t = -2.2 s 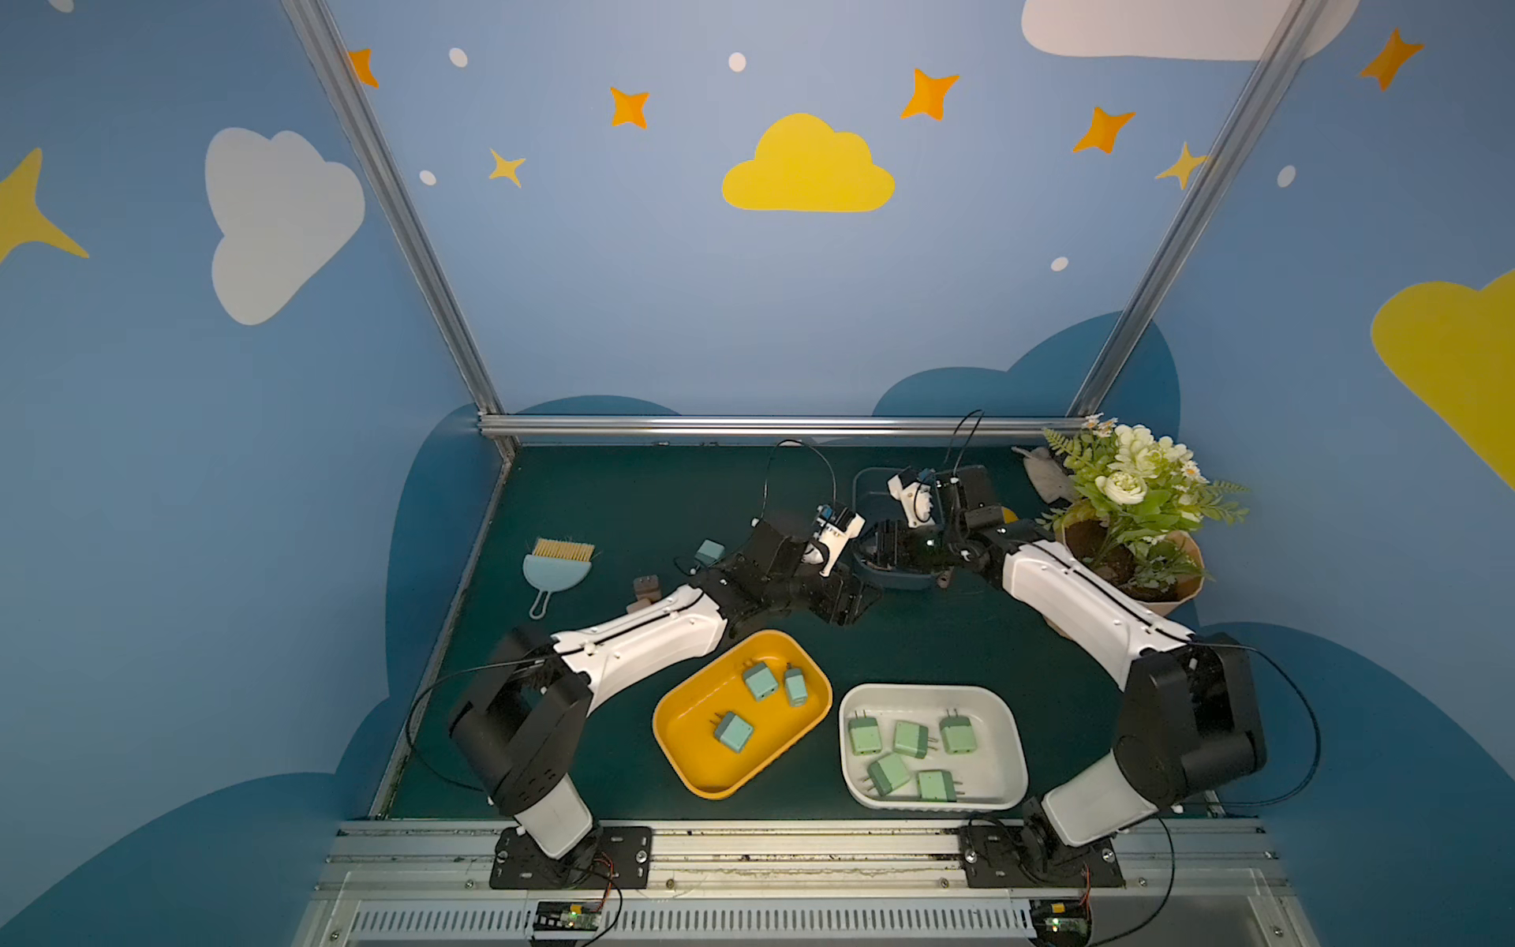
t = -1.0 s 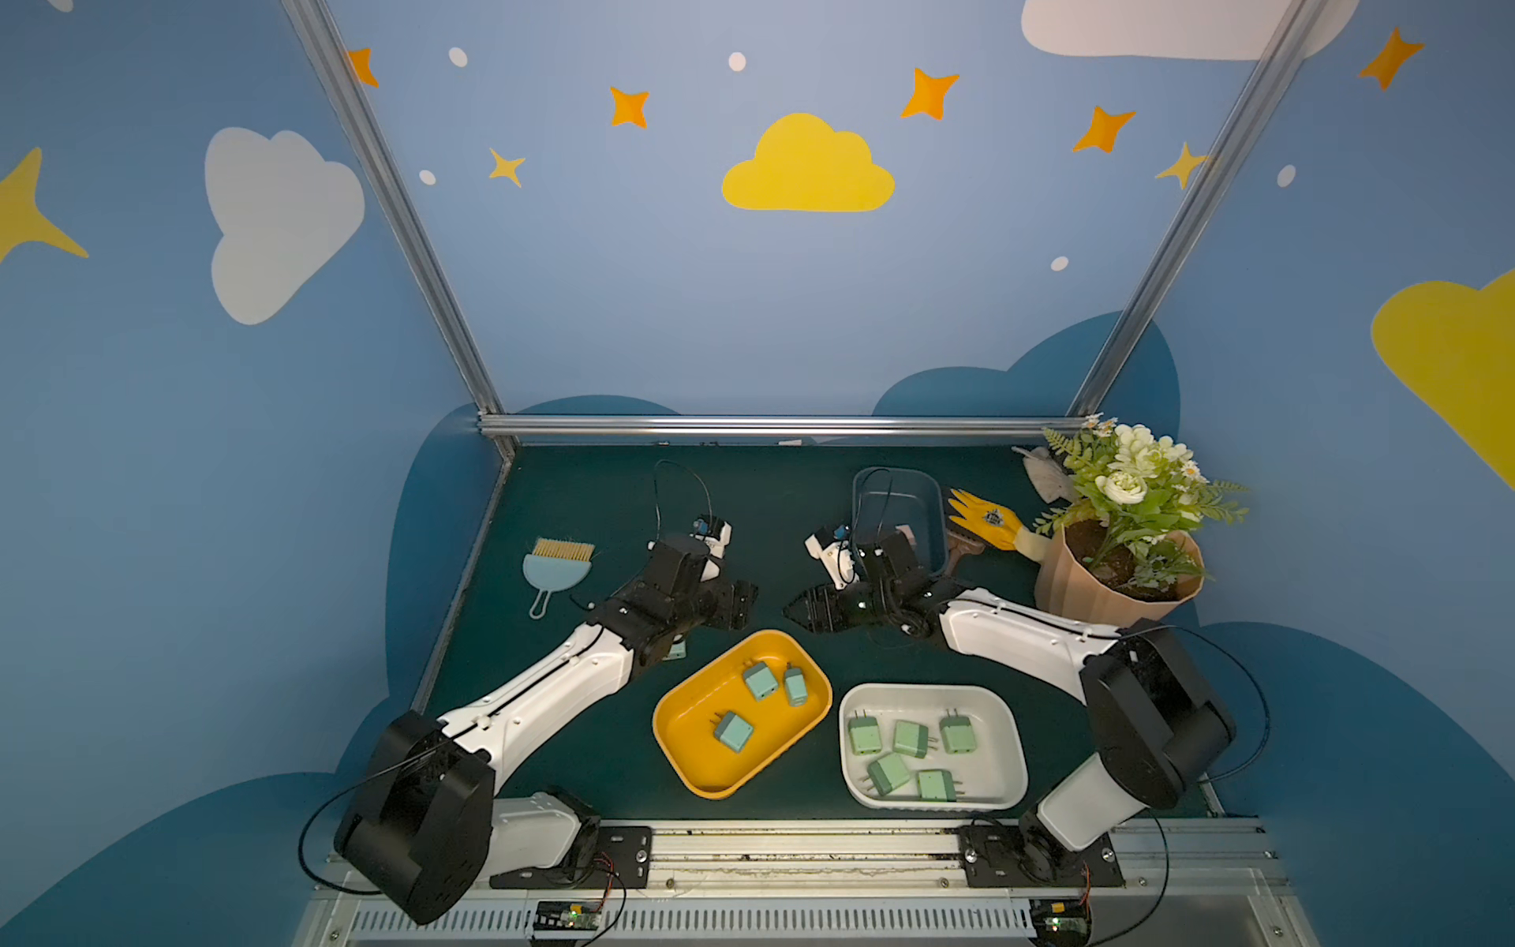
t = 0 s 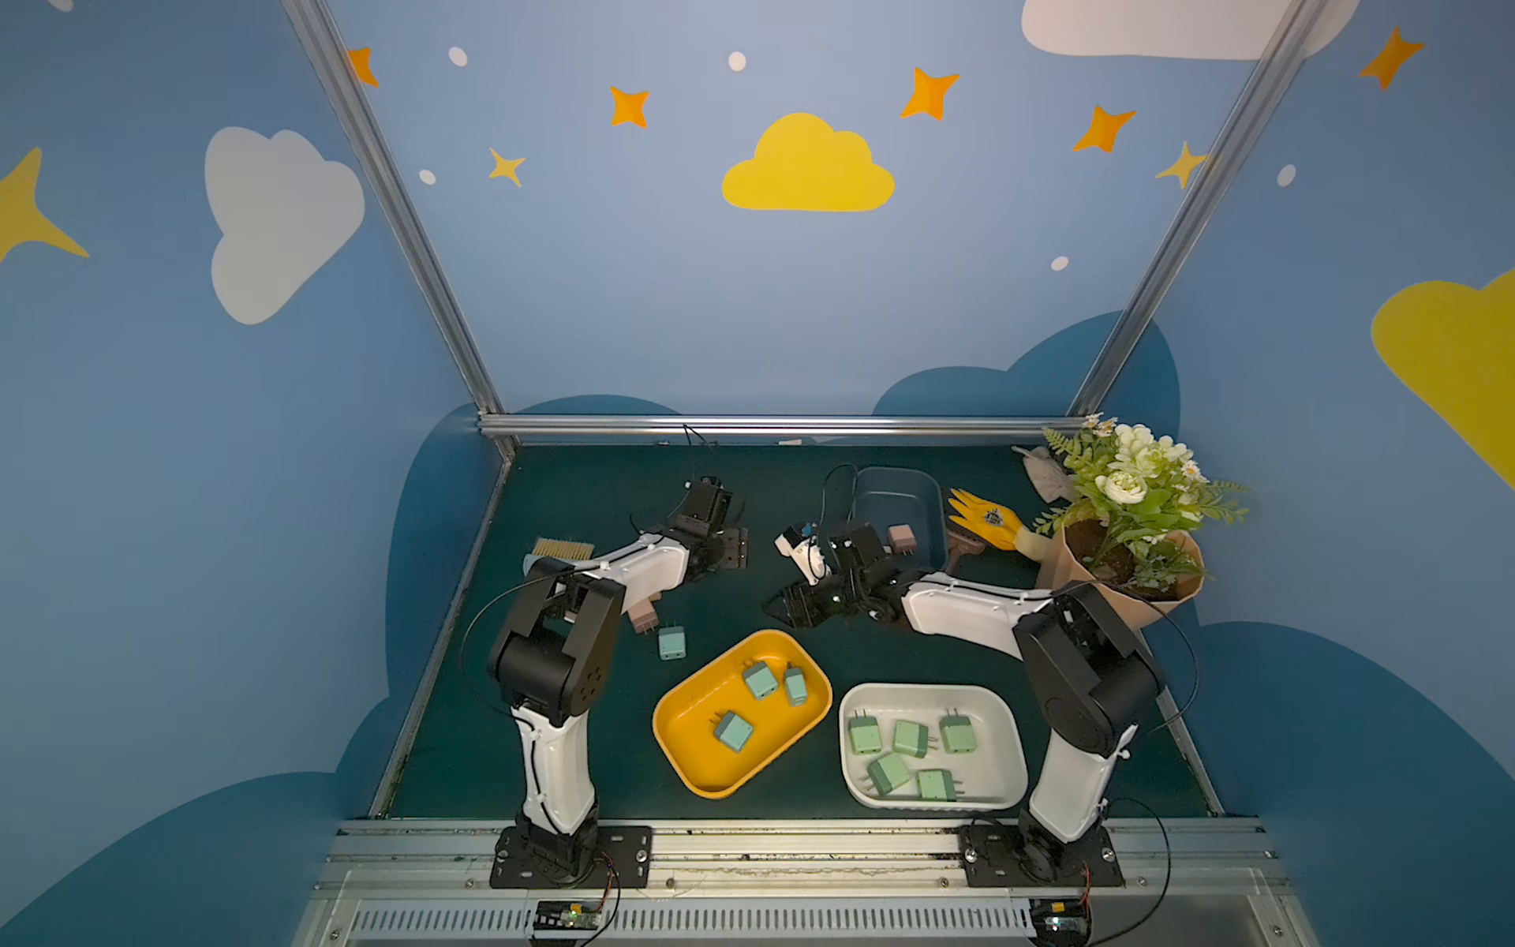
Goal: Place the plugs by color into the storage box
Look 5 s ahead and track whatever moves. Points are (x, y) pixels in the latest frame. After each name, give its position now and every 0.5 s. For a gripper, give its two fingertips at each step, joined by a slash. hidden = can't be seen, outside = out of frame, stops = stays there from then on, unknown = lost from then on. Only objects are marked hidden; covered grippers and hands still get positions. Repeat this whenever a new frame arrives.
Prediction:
robot's left gripper: (698, 544)/(738, 545) (695, 549)/(730, 550) (704, 556)/(724, 557) (718, 566)/(739, 571) (734, 596)/(757, 603) (735, 647)/(758, 656) (730, 678)/(753, 686) (712, 687)/(747, 698) (695, 679)/(729, 687) (662, 666)/(698, 666) (646, 641)/(684, 635)
robot's right gripper: (765, 608)/(784, 597) (763, 594)/(781, 583) (771, 580)/(786, 568) (783, 601)/(799, 593) (786, 617)/(801, 610) (784, 620)/(801, 611) (779, 634)/(795, 620) (783, 664)/(796, 645) (764, 657)/(777, 637) (746, 646)/(760, 624) (736, 628)/(752, 607)

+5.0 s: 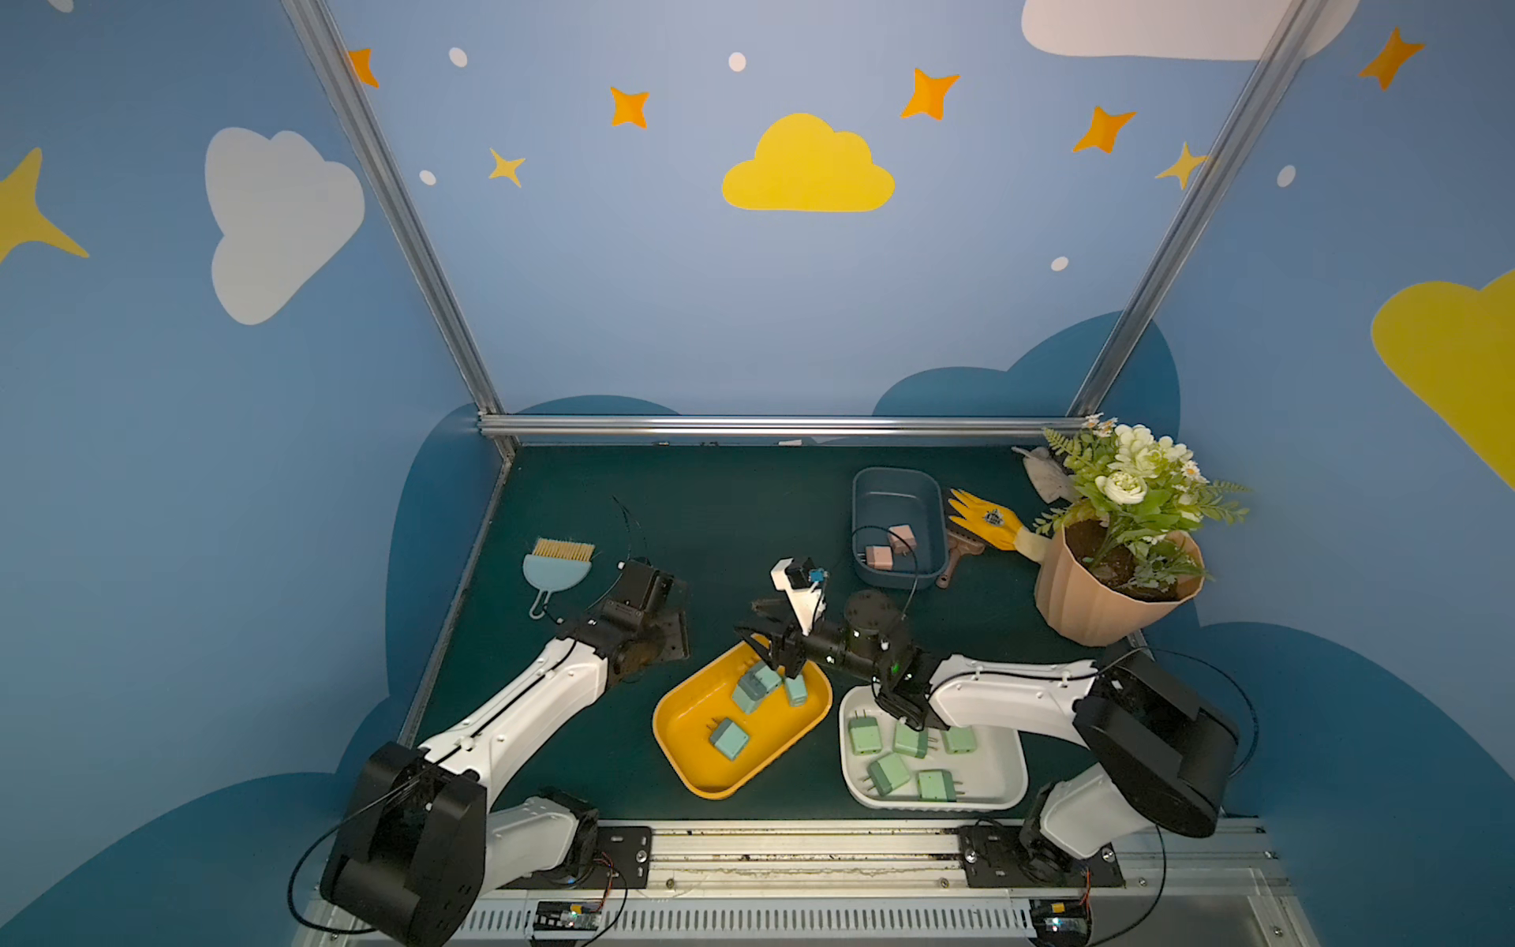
robot's left gripper: (646, 641)/(683, 635) (656, 657)/(690, 652) (664, 652)/(688, 648) (667, 650)/(690, 645) (667, 650)/(690, 645) (679, 642)/(702, 640) (691, 633)/(715, 638) (698, 637)/(721, 648) (693, 650)/(712, 669) (713, 685)/(725, 710) (715, 673)/(736, 718)
robot's right gripper: (736, 627)/(753, 606) (741, 610)/(755, 594) (744, 597)/(749, 591) (739, 603)/(742, 597) (735, 607)/(741, 600) (730, 636)/(738, 624) (729, 654)/(739, 639) (733, 653)/(744, 636) (755, 667)/(767, 649) (765, 693)/(776, 674) (775, 696)/(786, 676)

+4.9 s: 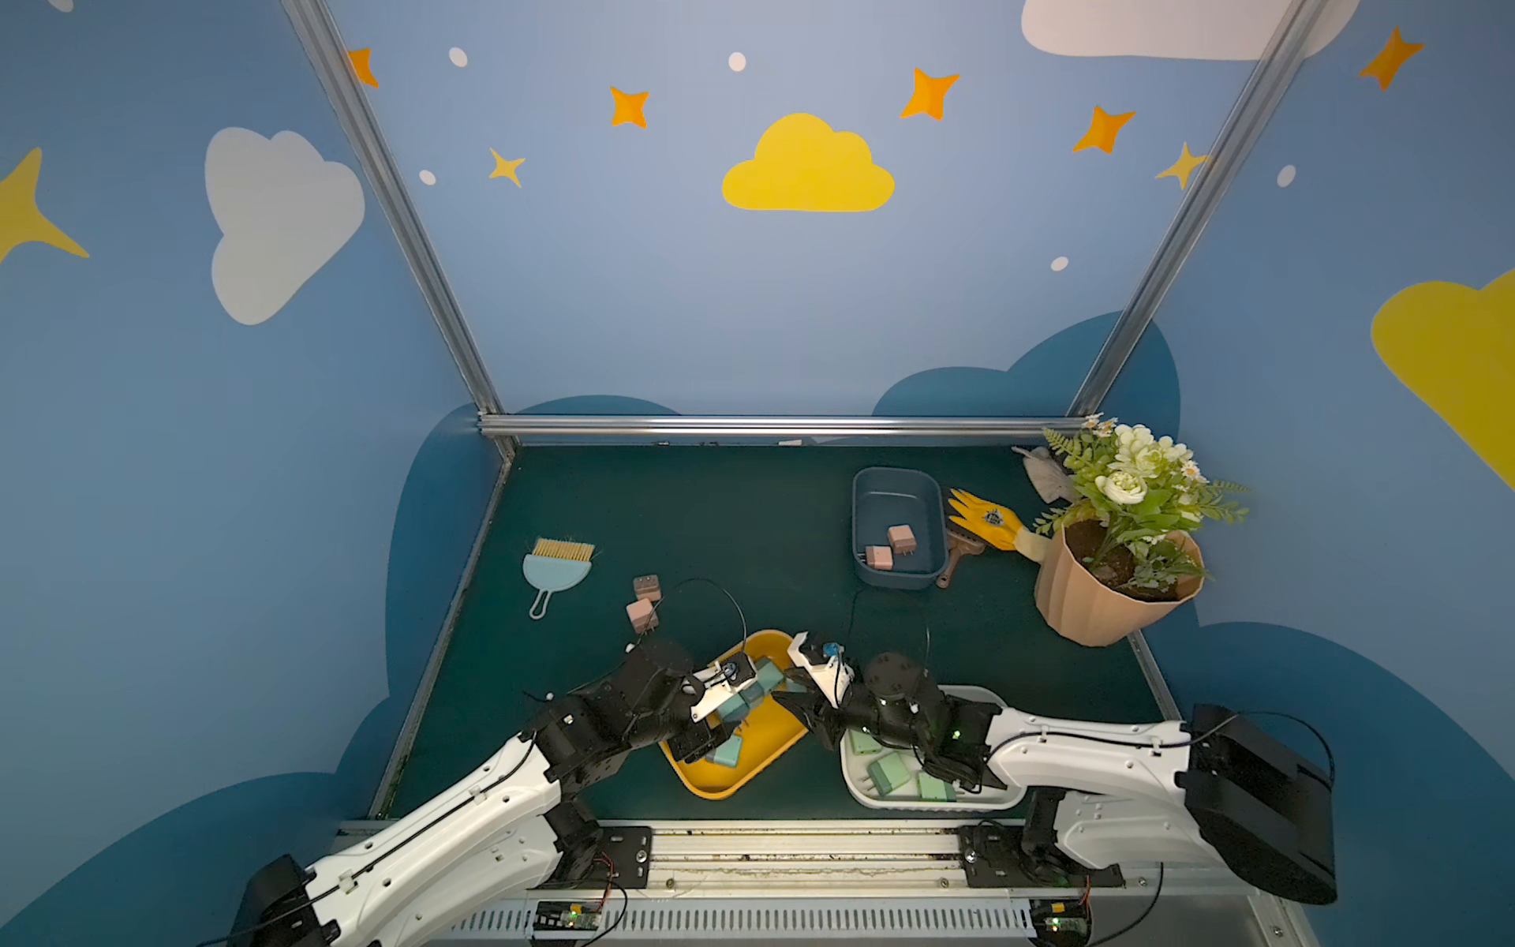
robot's left gripper: (716, 676)/(737, 721) (677, 639)/(712, 678) (598, 603)/(649, 603) (594, 615)/(634, 605) (615, 609)/(653, 603) (624, 620)/(659, 614) (629, 618)/(654, 615) (645, 601)/(670, 601) (685, 574)/(713, 577) (635, 596)/(671, 597) (631, 619)/(660, 619)
robot's right gripper: (775, 696)/(786, 675) (756, 669)/(774, 644) (746, 590)/(774, 568) (732, 579)/(756, 563) (752, 551)/(769, 545) (734, 561)/(742, 554) (734, 557)/(740, 551) (737, 574)/(743, 571) (782, 596)/(794, 589) (783, 609)/(795, 602) (745, 614)/(756, 607)

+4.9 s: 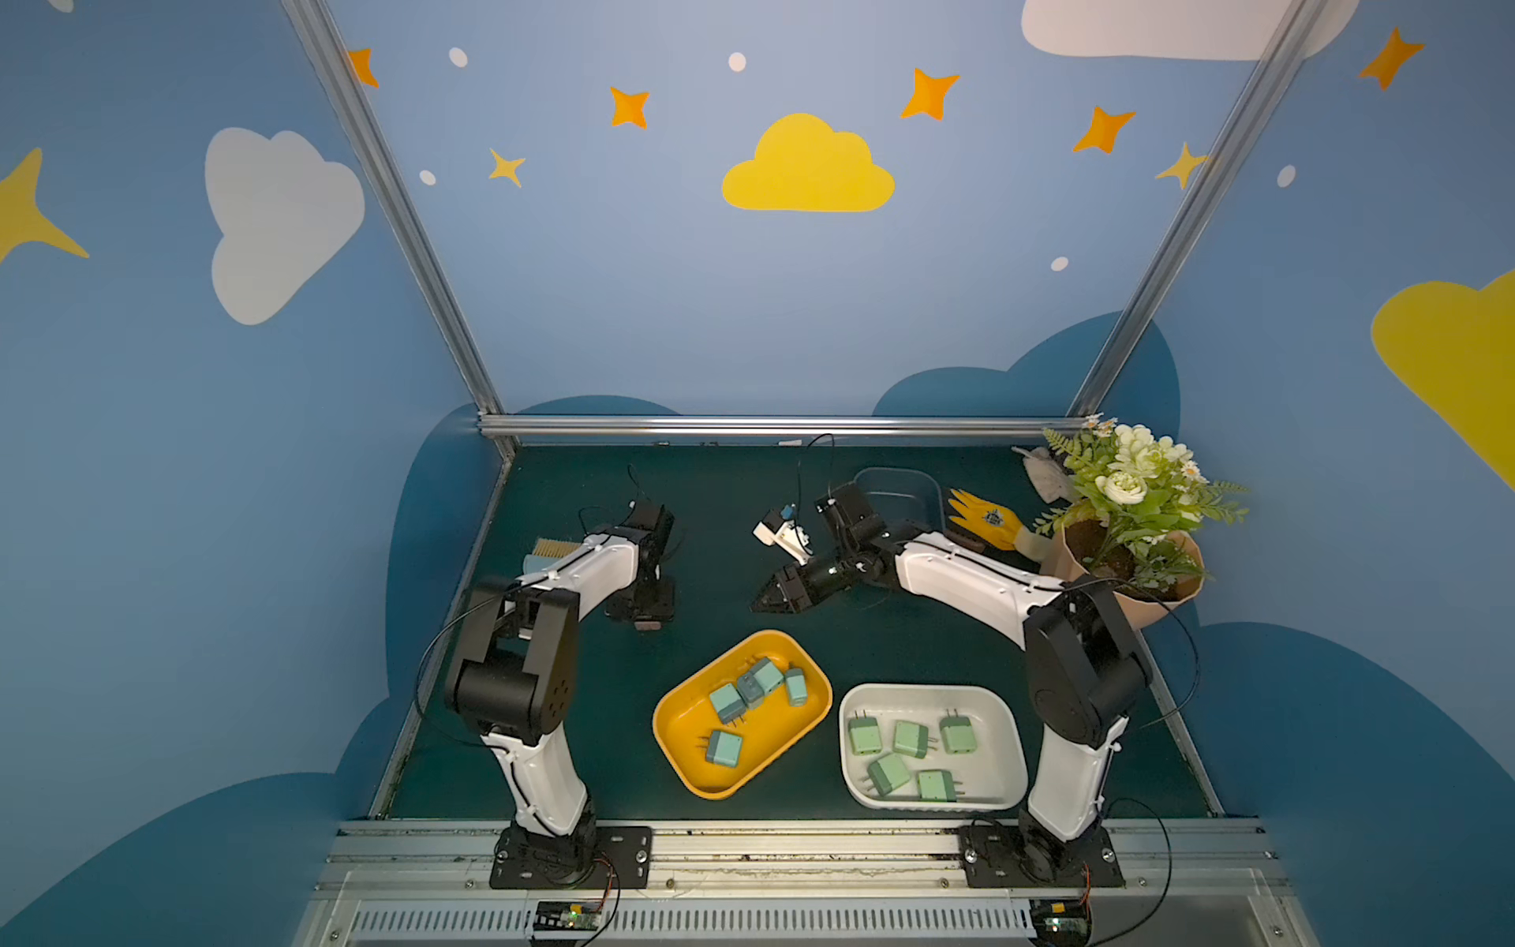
pink plug: (649, 618) hidden hidden hidden hidden (916, 561) hidden hidden (916, 561) stops
robot's left gripper: (630, 617)/(660, 617) (642, 619)/(663, 619) (700, 571)/(722, 575) (845, 527)/(865, 535) (878, 530)/(908, 541) (876, 523)/(909, 535) (817, 527)/(853, 541) (659, 555)/(698, 550) (622, 574)/(658, 568) (629, 582)/(656, 579) (633, 589)/(656, 587)
robot's right gripper: (751, 610)/(762, 604) (740, 607)/(752, 600) (789, 591)/(806, 583) (903, 575)/(928, 579) (940, 578)/(965, 586) (919, 587)/(940, 593) (877, 592)/(898, 594) (776, 575)/(799, 569) (705, 597)/(730, 587) stops

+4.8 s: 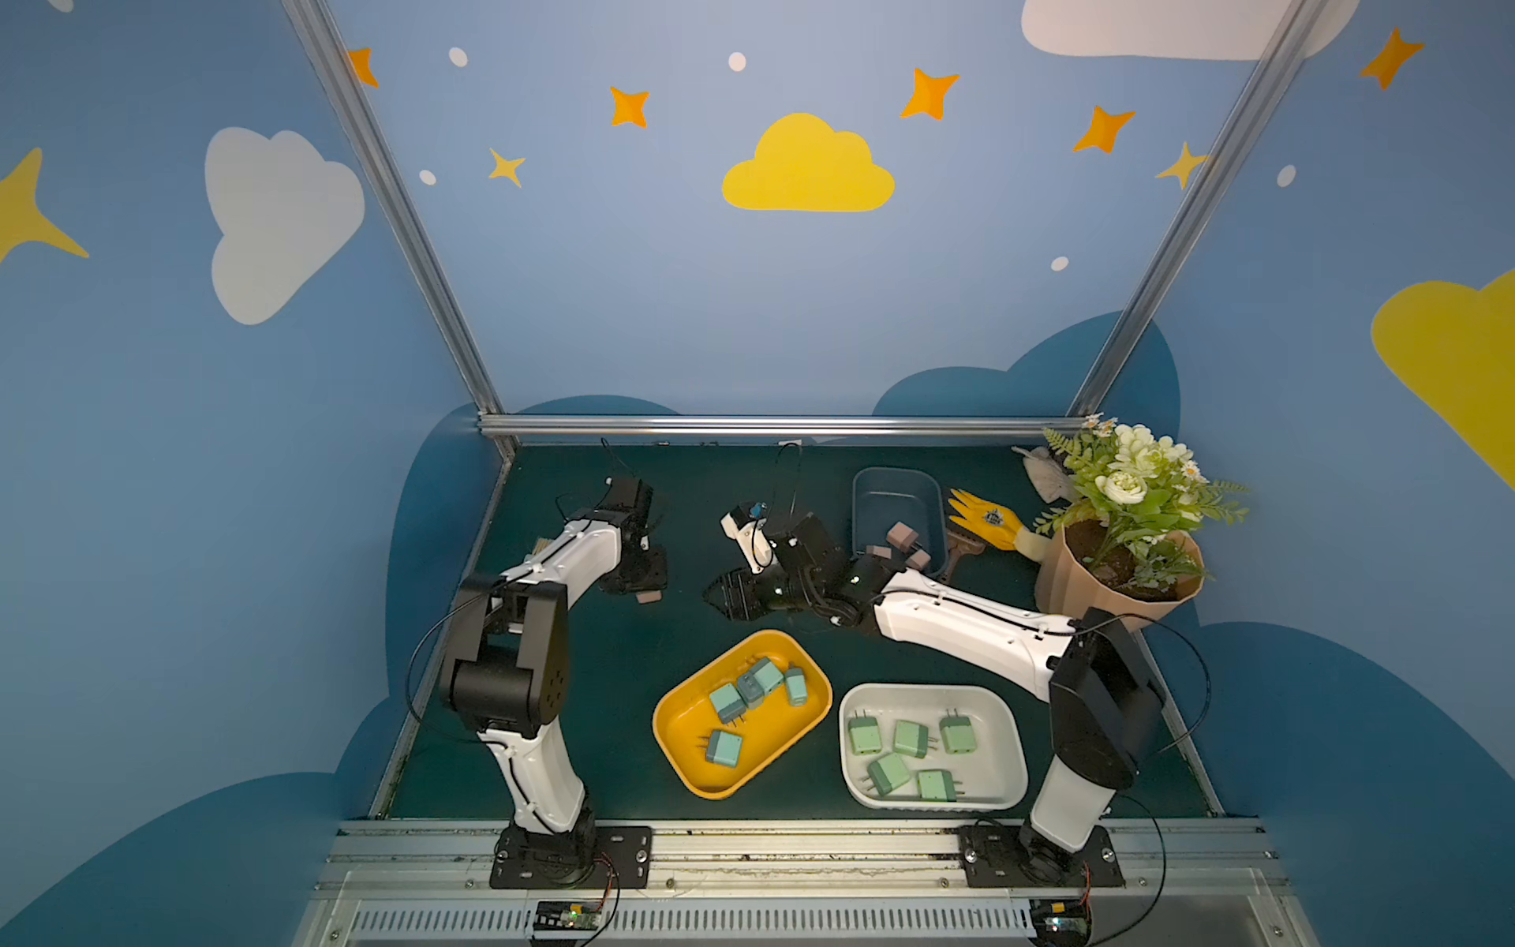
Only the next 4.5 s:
pink plug: (646, 590) (646, 590) hidden hidden (895, 556) stops
robot's left gripper: (629, 585)/(658, 582) (634, 589)/(655, 587) (686, 553)/(709, 555) (824, 508)/(845, 515) (853, 504)/(898, 519) (750, 508)/(802, 526) (572, 594)/(627, 586) (595, 584)/(647, 587) (590, 575)/(644, 577) (590, 572)/(644, 574)
robot's right gripper: (703, 597)/(728, 587) (710, 609)/(734, 599) (788, 592)/(812, 583) (877, 585)/(905, 580) (901, 585)/(932, 582) (951, 561)/(996, 568) (1010, 601)/(1057, 611) (970, 579)/(1015, 579) (972, 570)/(1025, 574) (975, 570)/(1028, 575)

